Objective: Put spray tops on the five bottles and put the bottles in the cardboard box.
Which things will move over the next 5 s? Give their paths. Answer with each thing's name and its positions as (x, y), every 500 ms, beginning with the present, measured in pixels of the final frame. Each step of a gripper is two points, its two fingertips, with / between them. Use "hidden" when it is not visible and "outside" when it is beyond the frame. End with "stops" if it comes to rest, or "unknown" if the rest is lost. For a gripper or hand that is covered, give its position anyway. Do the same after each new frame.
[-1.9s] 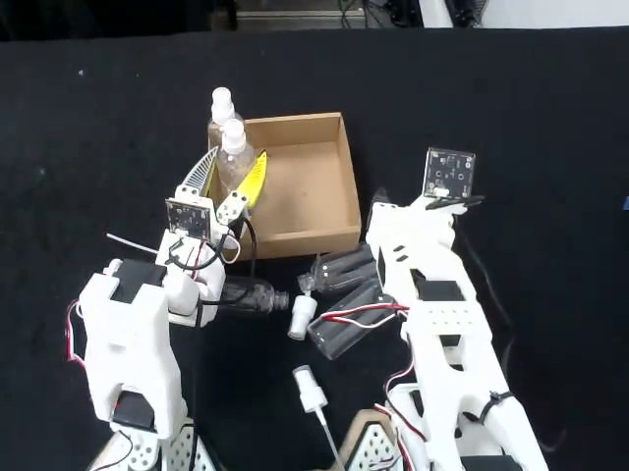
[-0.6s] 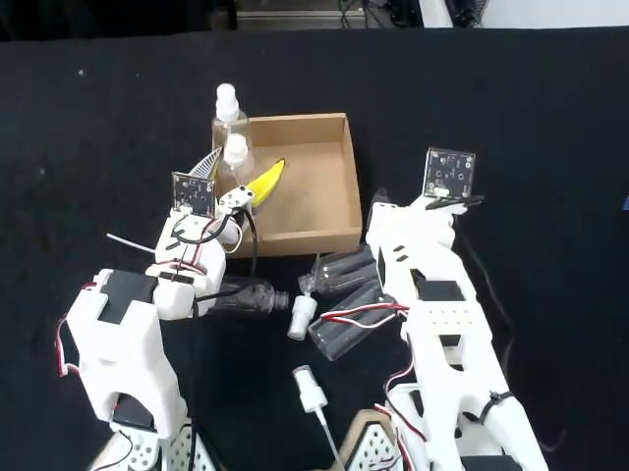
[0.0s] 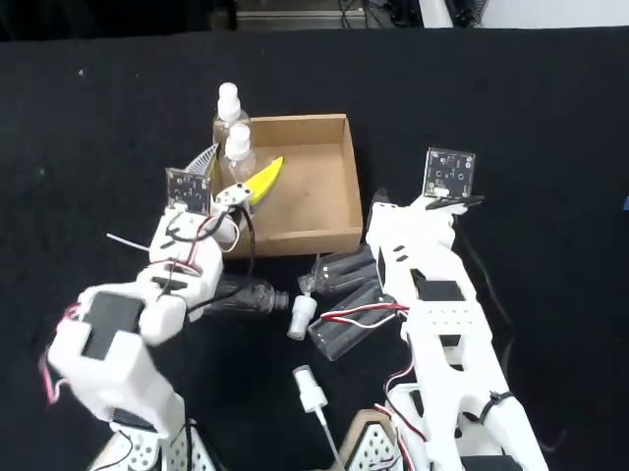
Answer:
left gripper: (218, 143)/(283, 157) (209, 154)/(280, 162) (194, 179)/(255, 177) (197, 203)/(232, 207) (222, 196)/(245, 201) (221, 196)/(244, 201) (138, 207)/(159, 204) (118, 231)/(138, 224) (108, 245)/(129, 237) stops
right gripper: (377, 194)/(385, 189) (377, 194)/(385, 189) (377, 194)/(385, 189) (377, 194)/(385, 189) (377, 194)/(385, 189) (377, 194)/(385, 189) (384, 190)/(392, 185) (312, 185)/(320, 180) (262, 183)/(270, 178) (243, 186)/(251, 181) (244, 184)/(251, 180)

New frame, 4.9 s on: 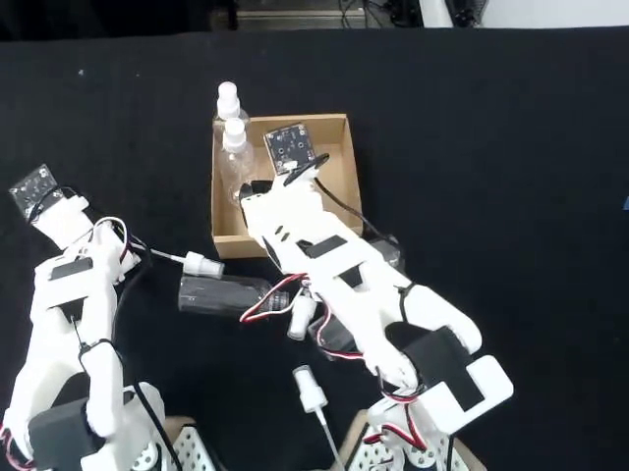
clear plastic bottle: (232, 296) (232, 296) (232, 296) (232, 296) (232, 296) (232, 296) (232, 296) (236, 299) (240, 306) (239, 315) (224, 330)
left gripper: (108, 245)/(129, 237) (108, 245)/(129, 237) (108, 245)/(129, 237) (114, 243)/(135, 237) (145, 239)/(167, 246) (178, 259)/(198, 291) (210, 278)/(230, 337) (209, 286)/(232, 338) (203, 299)/(225, 355) (198, 308)/(216, 364) (187, 313)/(203, 372)
right gripper: (242, 186)/(250, 182) (251, 177)/(258, 172) (260, 166)/(269, 161) (289, 164)/(298, 159) (373, 197)/(382, 191) (377, 212)/(386, 207) (381, 227)/(390, 222) stops

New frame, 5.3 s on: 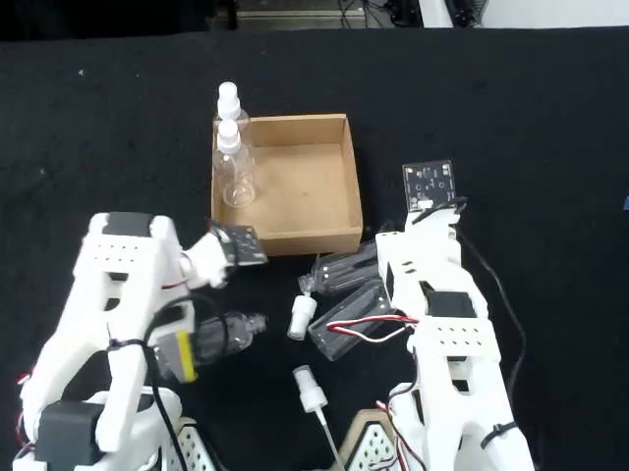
clear plastic bottle: (210, 341) (213, 346) (212, 345) (209, 336) (123, 282) (83, 244) (33, 268) (9, 283) (7, 284) (7, 284) (20, 278)
white spray top with tube: hidden (177, 258) (177, 258) (177, 258) (177, 258) (177, 258) (177, 258) (177, 258) hidden (164, 284) (222, 249)
left gripper: (177, 317)/(193, 380) (213, 316)/(237, 367) (215, 317)/(244, 354) (210, 309)/(235, 340) (117, 255)/(158, 282) (49, 222)/(95, 201) (0, 260)/(20, 228) outside outside outside (0, 270)/(2, 241)
right gripper: (381, 227)/(390, 222) (381, 227)/(390, 222) (381, 227)/(390, 222) (381, 227)/(390, 222) (382, 232)/(391, 227) (379, 217)/(389, 211) (228, 282)/(240, 256) (200, 281)/(215, 247) (199, 290)/(212, 255) (195, 300)/(200, 283) (246, 276)/(257, 259)

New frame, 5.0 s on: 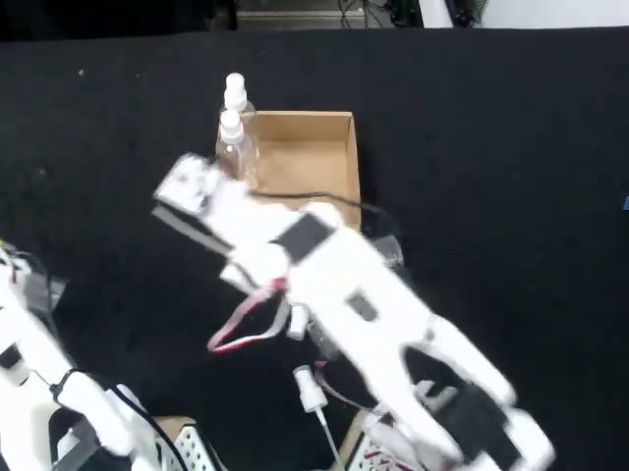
clear plastic bottle: (20, 278) (65, 261) (88, 248) (90, 243) (98, 239) stops
white spray top with tube: (222, 249) (421, 218) (519, 270) (515, 286) hidden hidden (515, 283) hidden (556, 295) (539, 304) (534, 314)
left gripper: (0, 270)/(2, 241) (24, 246)/(62, 219) (55, 236)/(101, 210) (56, 230)/(104, 205) (64, 228)/(112, 203) stops
right gripper: (246, 276)/(257, 259) (422, 250)/(441, 247) (497, 292)/(516, 300) (500, 306)/(517, 307) (515, 304)/(524, 288) (511, 312)/(507, 293) (504, 315)/(490, 301) (512, 306)/(514, 287) (514, 298)/(519, 280) (514, 309)/(518, 291) (505, 311)/(514, 293)

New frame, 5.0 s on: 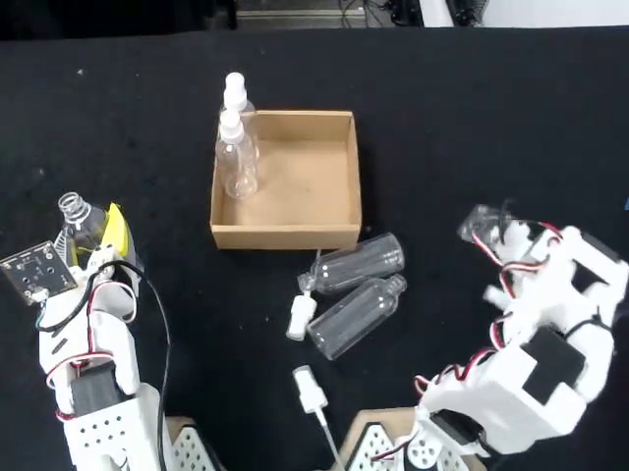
clear plastic bottle: (99, 238) (99, 238) (98, 236) (94, 231) (110, 227) (153, 222) (196, 217) (230, 228) stops
white spray top with tube: (534, 314) hidden hidden (484, 254) (397, 172) (329, 137) (261, 102) (238, 108) (226, 110) (226, 109) (205, 134)
left gripper: (65, 227)/(113, 203) (65, 227)/(113, 203) (63, 224)/(111, 200) (59, 217)/(107, 193) (75, 211)/(125, 191) (121, 202)/(174, 191) (167, 192)/(222, 190) (206, 197)/(258, 205) stops
right gripper: (505, 311)/(514, 293) (495, 291)/(511, 278) (502, 278)/(519, 267) (462, 227)/(484, 218) (375, 152)/(407, 141) (302, 120)/(343, 103) (229, 87)/(279, 65) (205, 92)/(253, 70) (192, 93)/(241, 73) (193, 93)/(243, 77) (177, 122)/(215, 105)

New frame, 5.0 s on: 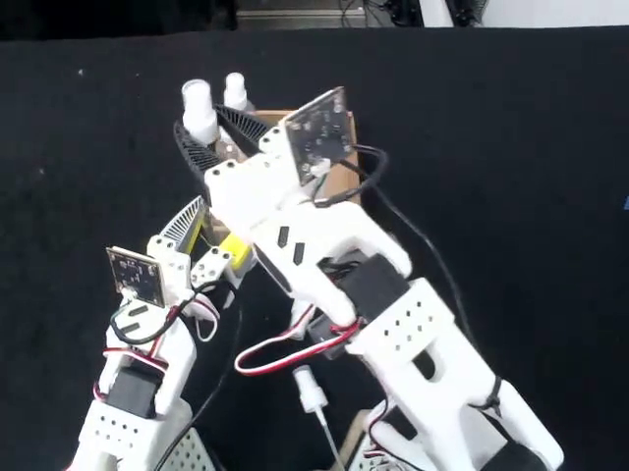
clear plastic bottle: (230, 228) (230, 228) (222, 224) (213, 220) (182, 200) (189, 188) (217, 184) (233, 184) (234, 184) (234, 186) (234, 190)
white spray top with tube: (205, 134) (215, 156) (208, 166) (202, 176) (163, 172) (171, 164) (204, 156) (224, 155) (225, 154) (226, 157) (228, 162)
left gripper: (201, 195)/(255, 206) (201, 195)/(255, 206) (193, 192)/(249, 200) (184, 188)/(242, 193) (143, 177)/(206, 168) (151, 166)/(213, 156) (187, 157)/(240, 155) (209, 156)/(257, 156) (211, 155)/(258, 155) (212, 159)/(259, 159) (212, 161)/(262, 162)
right gripper: (177, 122)/(215, 105) (190, 144)/(224, 130) (254, 139)/(282, 128) (319, 133)/(339, 127) (392, 160)/(403, 155) (416, 184)/(425, 178) stops

